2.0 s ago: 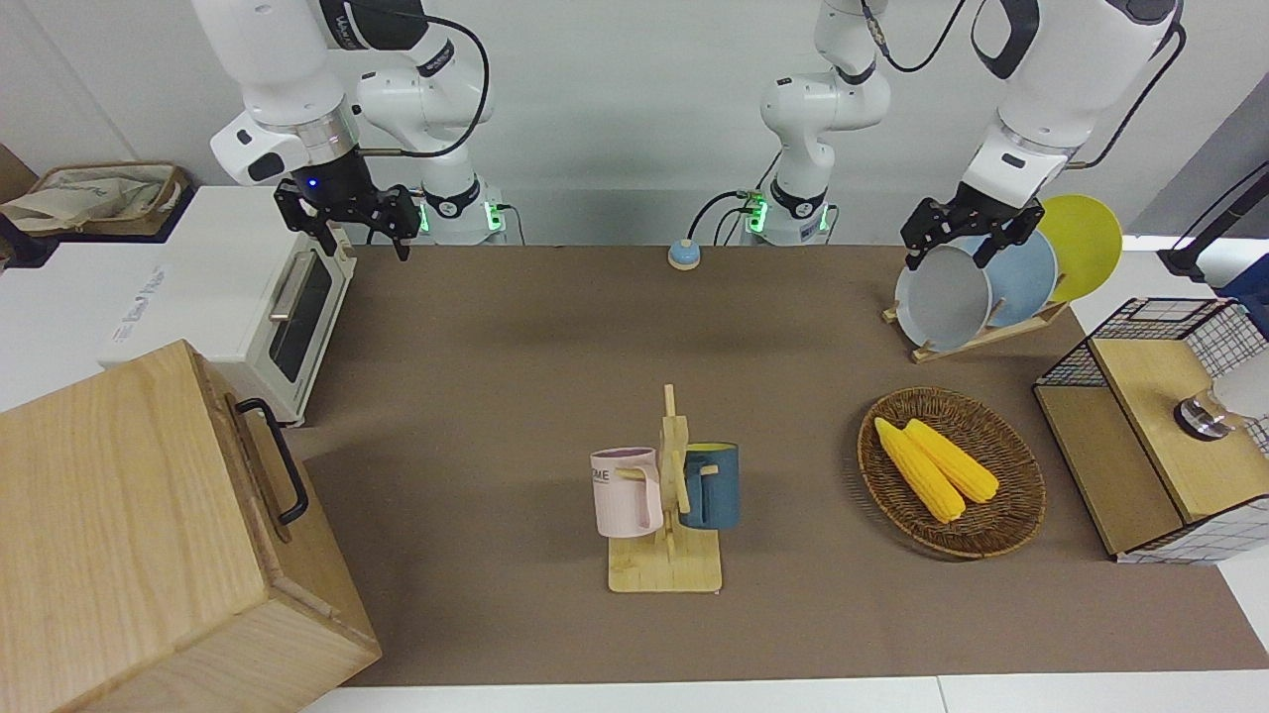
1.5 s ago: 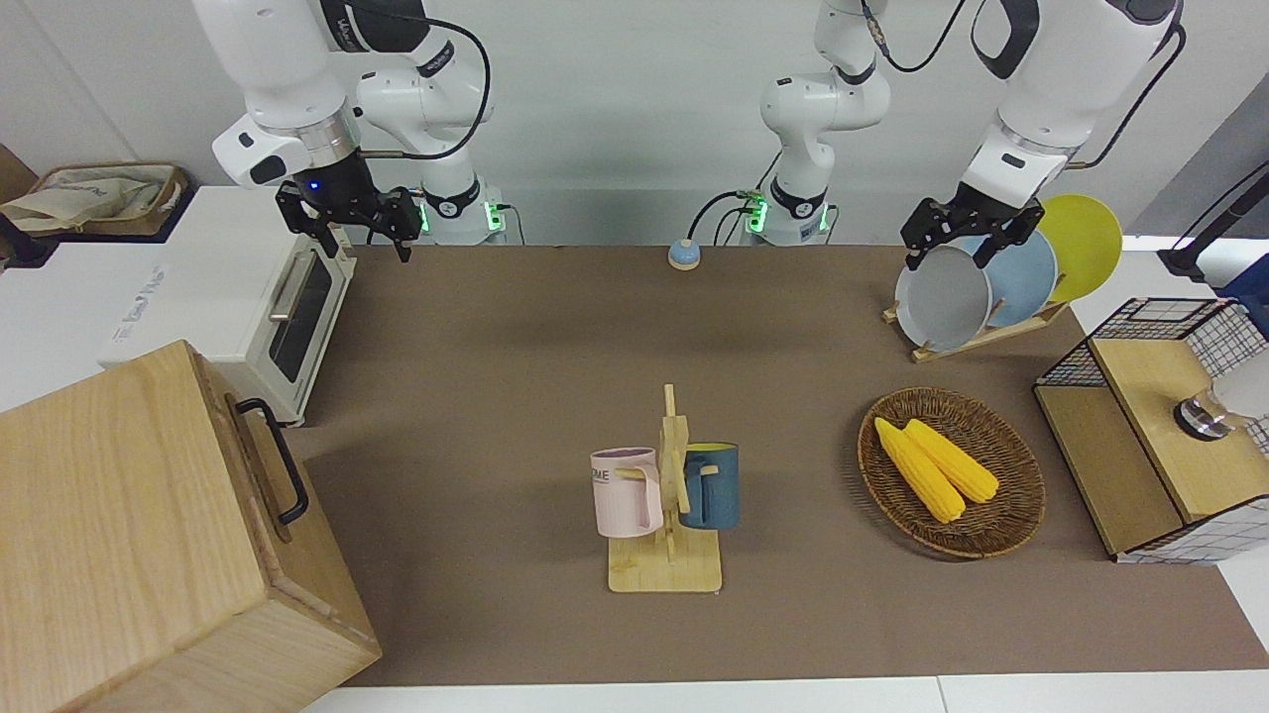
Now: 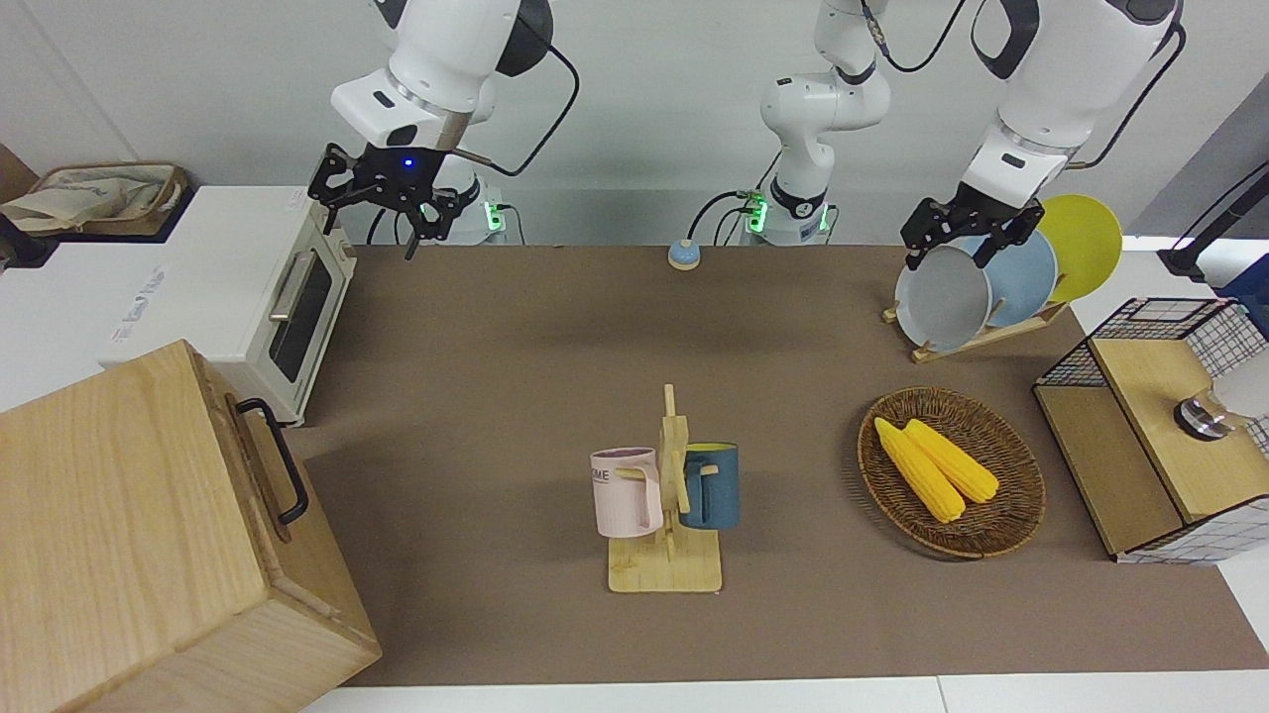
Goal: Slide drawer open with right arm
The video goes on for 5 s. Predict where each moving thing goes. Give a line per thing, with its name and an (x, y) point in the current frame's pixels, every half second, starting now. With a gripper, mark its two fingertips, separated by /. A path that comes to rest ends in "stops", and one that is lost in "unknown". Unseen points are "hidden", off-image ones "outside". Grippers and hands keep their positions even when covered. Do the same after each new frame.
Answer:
robot's right gripper: (330, 231)/(404, 254) (365, 240)/(424, 276) (371, 264)/(418, 303) (379, 277)/(418, 319) (387, 278)/(418, 322) (383, 304)/(415, 347) (377, 329)/(403, 367) (372, 330)/(397, 369) (355, 332)/(380, 372) (311, 356)/(341, 396) (285, 365)/(318, 404)

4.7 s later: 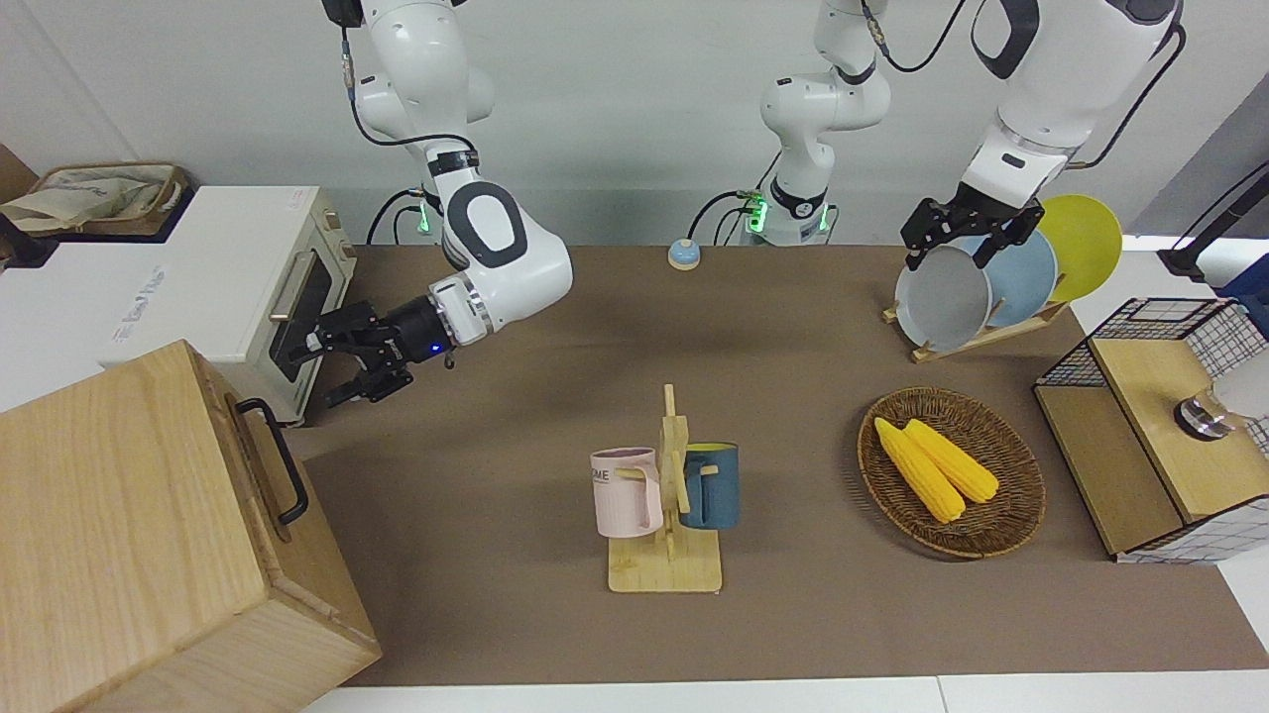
wooden drawer with black handle: (159, 527) (159, 527) (159, 527) (159, 527) (159, 527) (159, 527) (159, 527) (159, 527) (163, 525) (200, 507) (252, 482)
small green packet: hidden hidden hidden hidden hidden hidden hidden hidden hidden (222, 479) (275, 454)
robot's right gripper: (291, 361)/(323, 401) (274, 367)/(309, 406) (265, 374)/(302, 412) (250, 385)/(289, 424) (266, 411)/(305, 446) (275, 429)/(311, 459) (261, 442)/(297, 469) (261, 461)/(270, 467) (264, 461)/(272, 466) (304, 440)/(310, 446) (363, 411)/(368, 417)

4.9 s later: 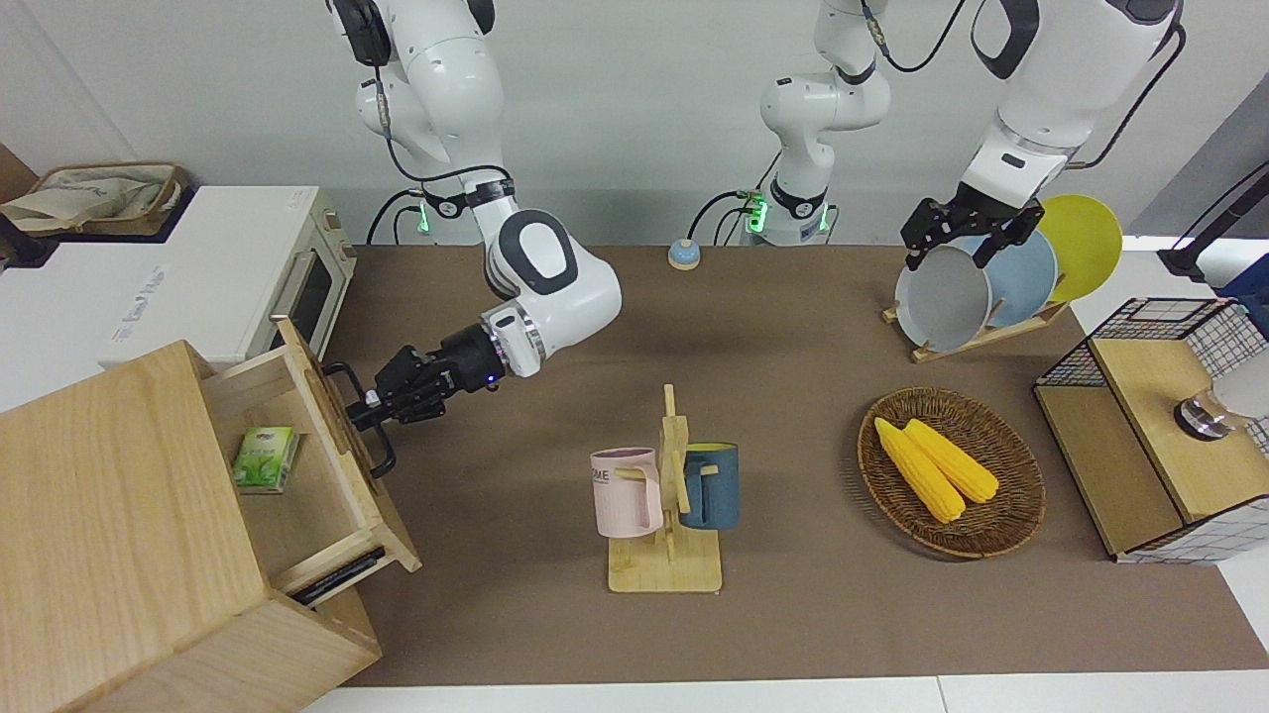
wooden drawer with black handle: (242, 487) (282, 469) (317, 454) (341, 442) (352, 436) stops
small green packet: (264, 459) (307, 438) (344, 420) (370, 407) (383, 400) (393, 396) stops
robot's right gripper: (349, 418)/(354, 424) (394, 395)/(398, 402) (432, 375)/(435, 382) (456, 362)/(458, 369) (472, 354)/(474, 362) (477, 351)/(479, 359) (479, 351)/(481, 358) (480, 349)/(482, 358) (494, 316)/(504, 360) (498, 315)/(513, 359) (517, 299)/(544, 342)

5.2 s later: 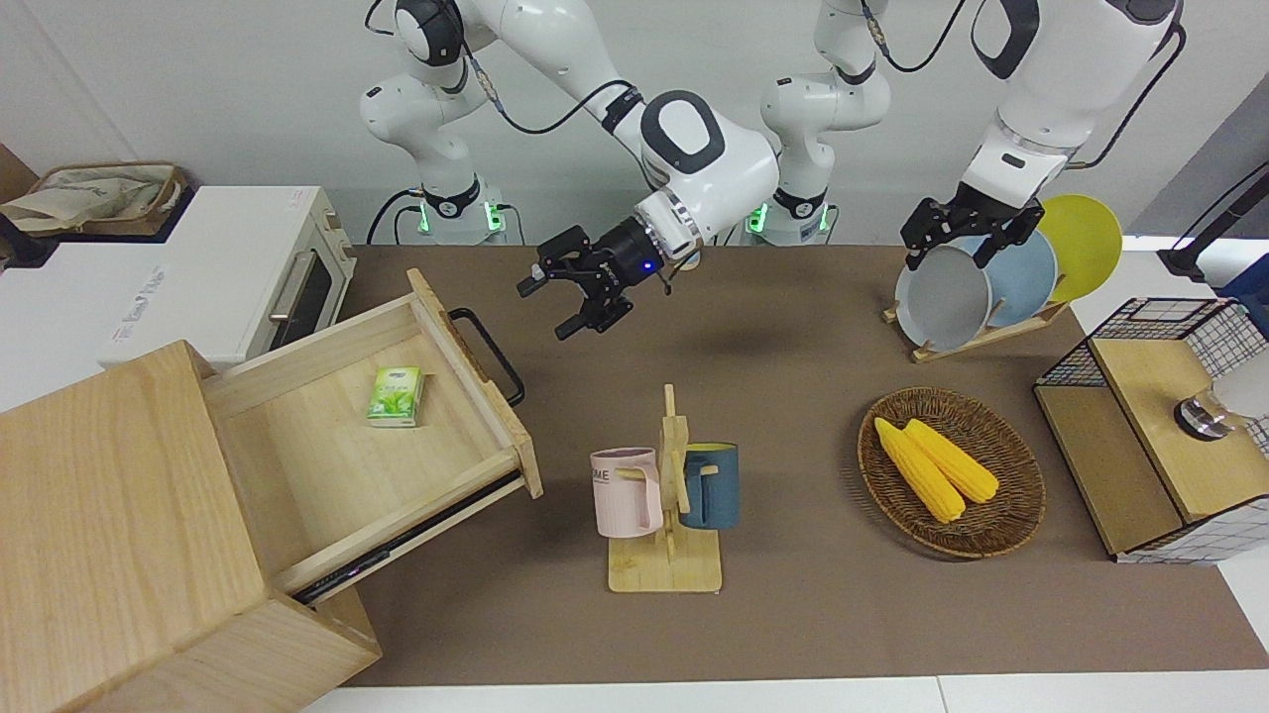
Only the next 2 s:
robot's right gripper: (522, 291)/(557, 333) (494, 266)/(549, 300) (427, 255)/(499, 276) (340, 244)/(415, 255) (307, 260)/(379, 266)

